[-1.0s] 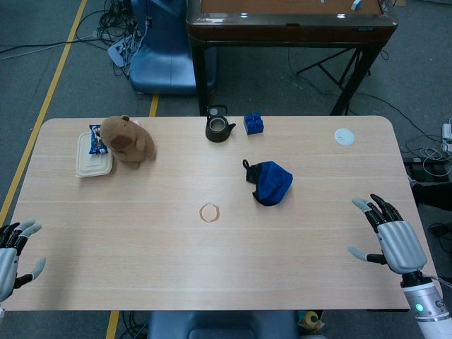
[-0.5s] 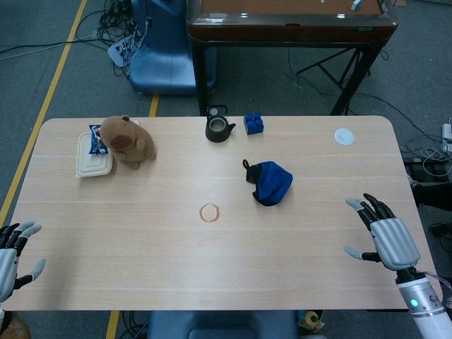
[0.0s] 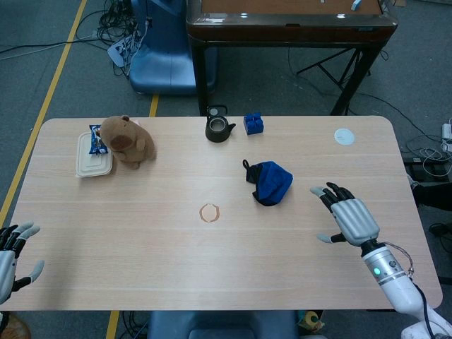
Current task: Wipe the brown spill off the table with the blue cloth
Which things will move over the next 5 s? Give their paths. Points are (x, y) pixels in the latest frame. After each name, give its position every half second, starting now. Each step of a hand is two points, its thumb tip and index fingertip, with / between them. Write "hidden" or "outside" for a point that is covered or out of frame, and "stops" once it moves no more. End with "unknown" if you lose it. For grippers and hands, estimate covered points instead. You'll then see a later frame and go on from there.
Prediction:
blue cloth: (269, 182) (269, 182) (269, 182) (268, 184) (258, 181) (220, 184) (206, 213) (216, 205) (218, 203) (222, 210) (238, 205)
left robot hand: (42, 261)/(40, 228) (36, 264)/(32, 231) (33, 264)/(27, 231) (29, 265)/(24, 232) (30, 265)/(24, 232) (23, 267)/(17, 234) (18, 270)/(11, 237) (19, 270)/(12, 237) (20, 270)/(12, 238) (22, 270)/(14, 238) (24, 270)/(17, 237)
right robot hand: (317, 235)/(311, 189) (285, 210)/(275, 169) (278, 199)/(273, 162) (272, 191)/(268, 167) (258, 184)/(256, 165) (221, 188)/(218, 168) (205, 215)/(198, 198) (217, 206)/(209, 190) (219, 207)/(211, 190) (224, 215)/(217, 196) (242, 206)/(234, 190)

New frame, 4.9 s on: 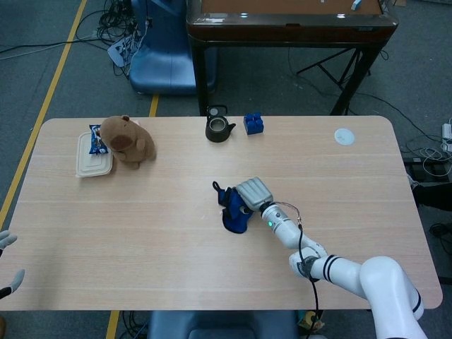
blue cloth: (237, 208) (245, 193) (220, 208) (204, 220) (215, 210) (218, 210) (210, 222) (225, 207) (227, 176) (241, 177) (242, 180)
right robot hand: (241, 208)/(232, 192) (245, 196)/(239, 181) (210, 221)/(203, 204) (198, 232)/(190, 215) (218, 213)/(209, 197) (211, 222)/(201, 206) (204, 237)/(193, 222) (222, 213)/(211, 197) (227, 180)/(220, 162) (243, 182)/(235, 157) (263, 190)/(255, 151)

